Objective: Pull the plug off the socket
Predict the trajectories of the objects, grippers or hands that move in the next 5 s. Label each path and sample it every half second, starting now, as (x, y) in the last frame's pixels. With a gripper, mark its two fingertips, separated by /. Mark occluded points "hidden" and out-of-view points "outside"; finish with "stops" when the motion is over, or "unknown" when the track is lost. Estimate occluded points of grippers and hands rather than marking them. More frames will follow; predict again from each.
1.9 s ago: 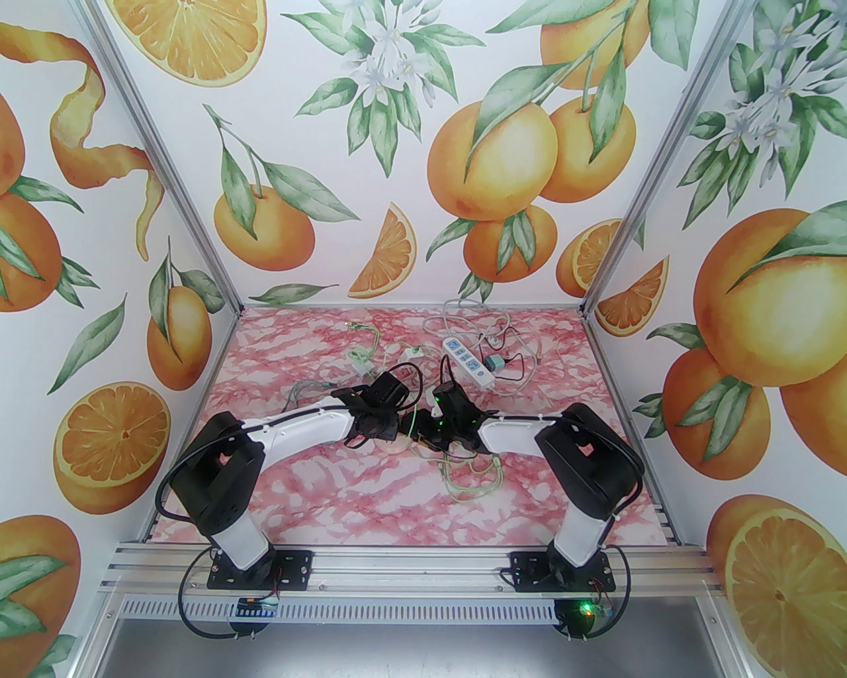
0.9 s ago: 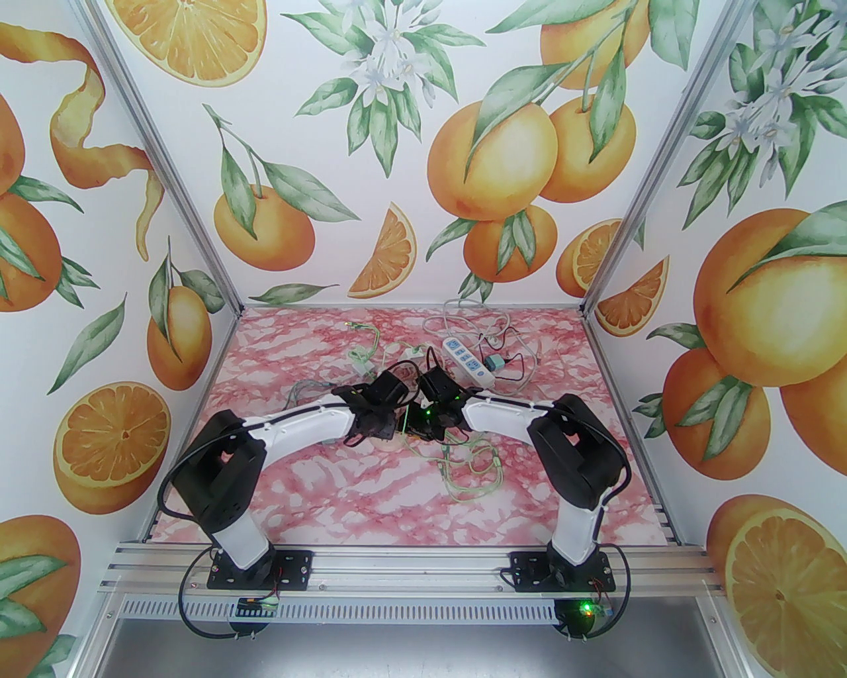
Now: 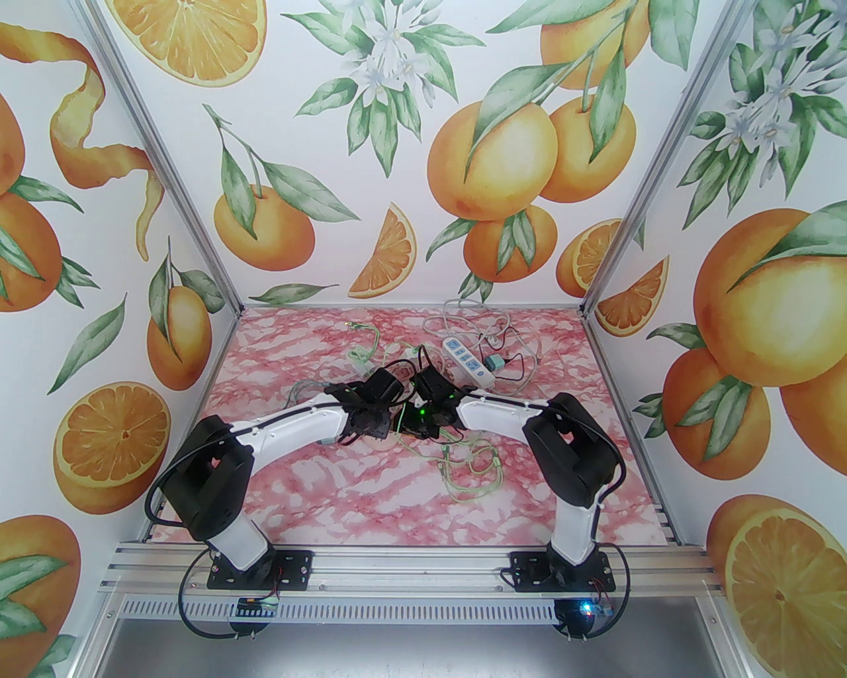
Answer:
left gripper: (372, 421)/(386, 425) (368, 418)/(383, 422) (364, 415)/(379, 419) (352, 408)/(365, 413) (309, 398)/(321, 403) (294, 409)/(310, 411) (296, 400)/(319, 403) (313, 392)/(327, 403) (333, 391)/(339, 407) (341, 397)/(347, 413) (332, 393)/(337, 411)
right gripper: (400, 416)/(398, 434) (397, 416)/(396, 434) (396, 416)/(395, 434) (396, 416)/(394, 434) (396, 416)/(394, 434) (396, 416)/(394, 434) (398, 414)/(397, 432) (412, 405)/(411, 422) (408, 399)/(407, 416) (384, 403)/(383, 418) (385, 395)/(384, 409)

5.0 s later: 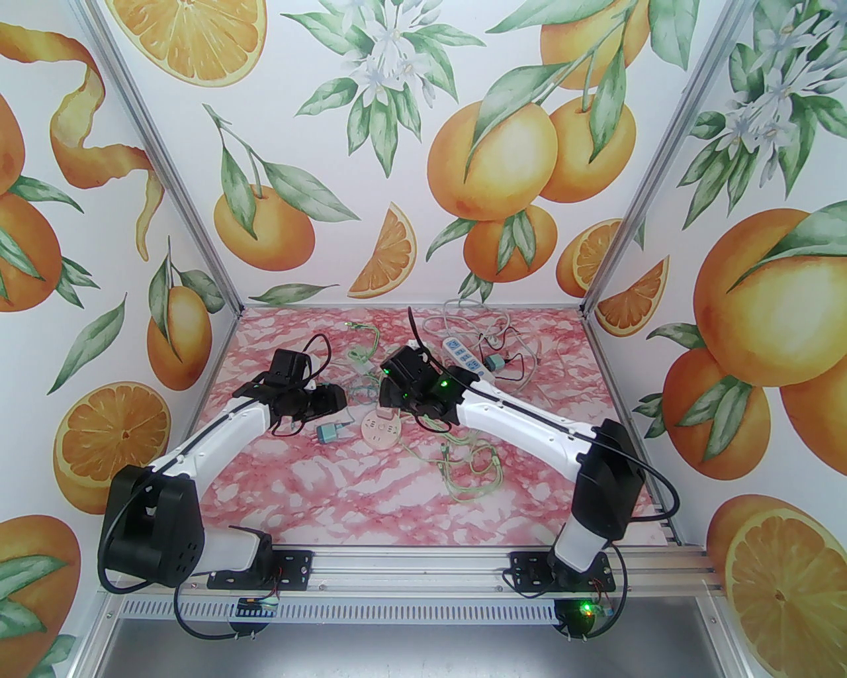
round pink socket: (381, 429) (381, 429) (385, 430) (395, 433) (402, 434) (405, 432) (408, 431) (410, 430) stops
left gripper: (332, 393)/(337, 411) (332, 397)/(337, 413) (340, 400)/(344, 417) (358, 405)/(360, 422) (372, 409)/(373, 426) (381, 413)/(381, 429) (389, 416)/(390, 432) (390, 417)/(392, 433) stops
right gripper: (385, 395)/(384, 409) (381, 402)/(388, 410) (382, 408)/(394, 412) (392, 411)/(403, 415) (398, 413)/(410, 417) (401, 412)/(413, 416) (404, 411)/(416, 415) stops

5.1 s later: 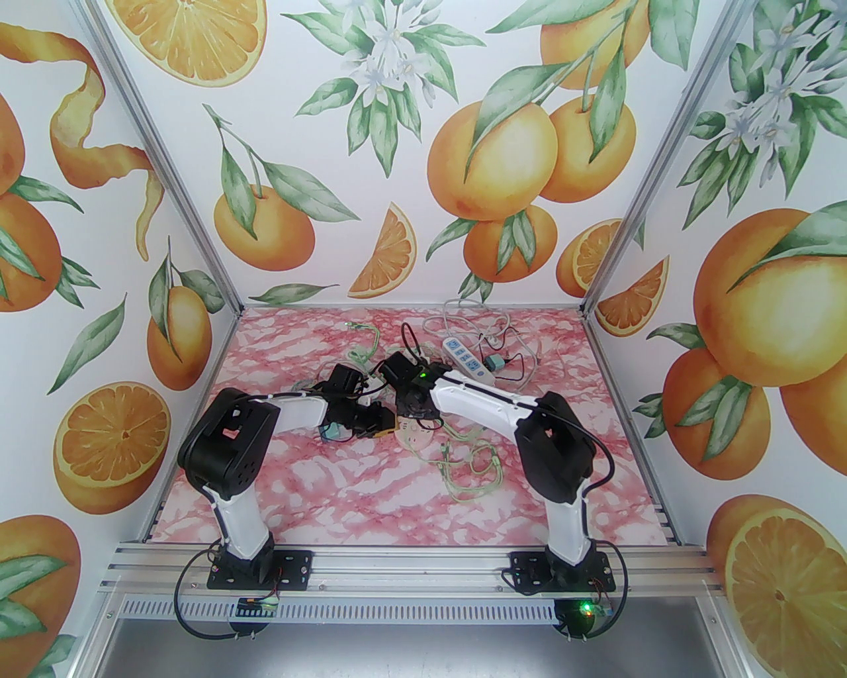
left gripper: (396, 416)/(397, 432) (394, 416)/(396, 432) (397, 416)/(398, 432) (396, 416)/(397, 432) (398, 416)/(399, 432) (397, 416)/(397, 432) (388, 412)/(383, 429) (398, 413)/(397, 429) (404, 411)/(418, 422) (403, 409)/(421, 416) (399, 408)/(417, 412)
right gripper: (409, 408)/(421, 412) (406, 408)/(418, 412) (411, 409)/(423, 413) (407, 408)/(419, 412) (413, 408)/(425, 412) (409, 404)/(421, 409) (397, 385)/(399, 400) (430, 382)/(428, 400) (450, 394)/(445, 411) (446, 406)/(441, 422) (432, 415)/(429, 432)

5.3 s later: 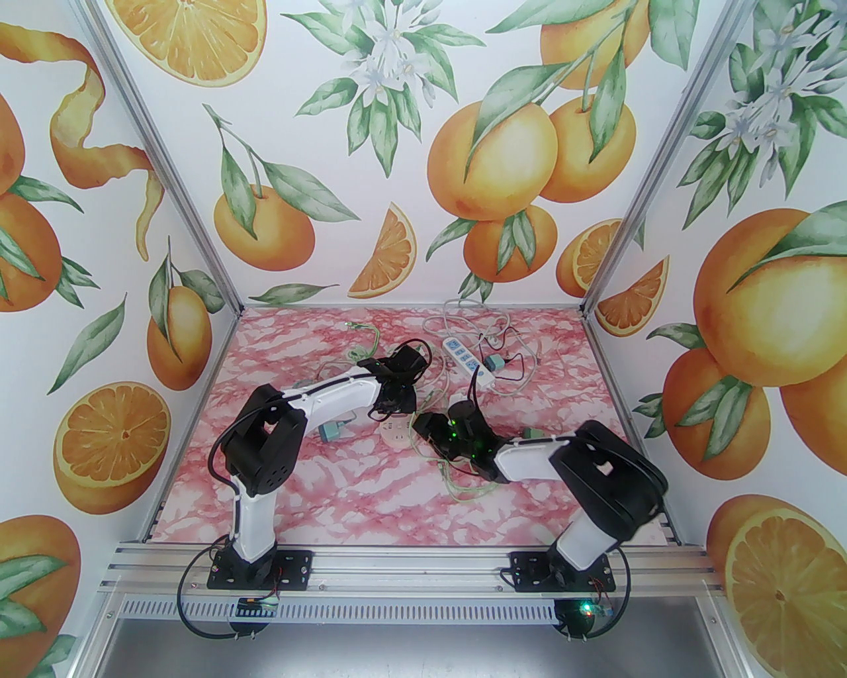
coiled green cable: (467, 463) (467, 463) (467, 463) (467, 463) (467, 463) (467, 463) (467, 463) (467, 463) (457, 460) (448, 458) (446, 457)
left gripper: (396, 408)/(410, 411) (392, 409)/(406, 412) (392, 411)/(406, 413) (389, 411)/(404, 413) (390, 411)/(405, 413) (390, 409)/(404, 412) (389, 408)/(403, 410) (388, 406)/(403, 408) (367, 398)/(381, 402) (345, 411)/(359, 416) (331, 457)/(344, 462)
right gripper: (420, 418)/(417, 436) (414, 418)/(413, 437) (412, 418)/(410, 437) (409, 418)/(408, 436) (409, 418)/(408, 436) (408, 418)/(407, 435) (407, 418)/(406, 435) (406, 417)/(405, 434) (415, 399)/(413, 415) (427, 382)/(424, 398) (438, 373)/(435, 389)

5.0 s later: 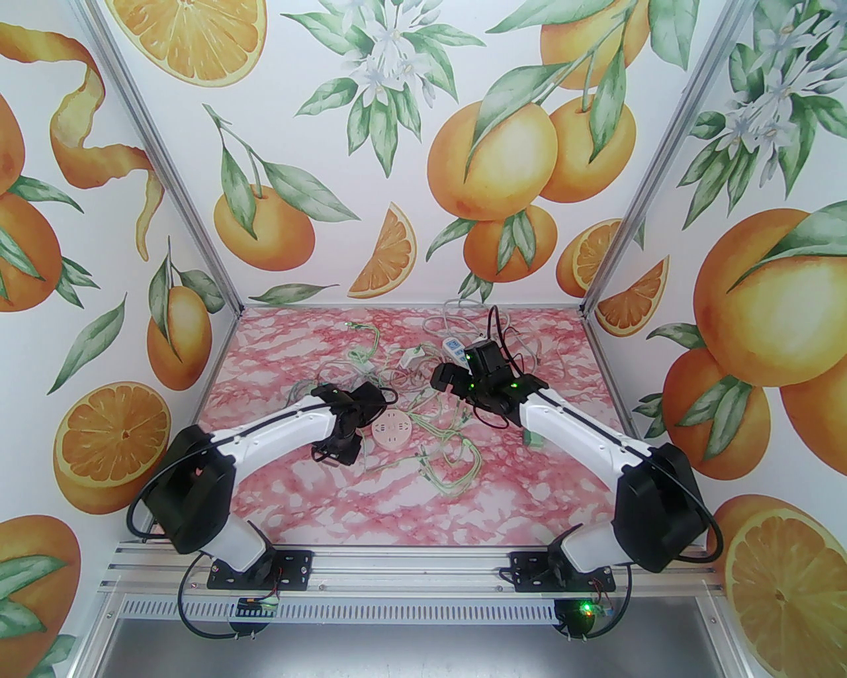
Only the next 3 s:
left gripper: (331, 457)/(344, 462) (331, 461)/(349, 471) (327, 453)/(353, 468) (310, 427)/(337, 436) (269, 399)/(303, 397) (239, 400)/(286, 394) (256, 383)/(306, 385)
right gripper: (438, 373)/(435, 389) (442, 378)/(440, 394) (445, 380)/(442, 396) (455, 380)/(456, 397) (490, 389)/(516, 406) (519, 398)/(574, 411) (518, 385)/(570, 397)

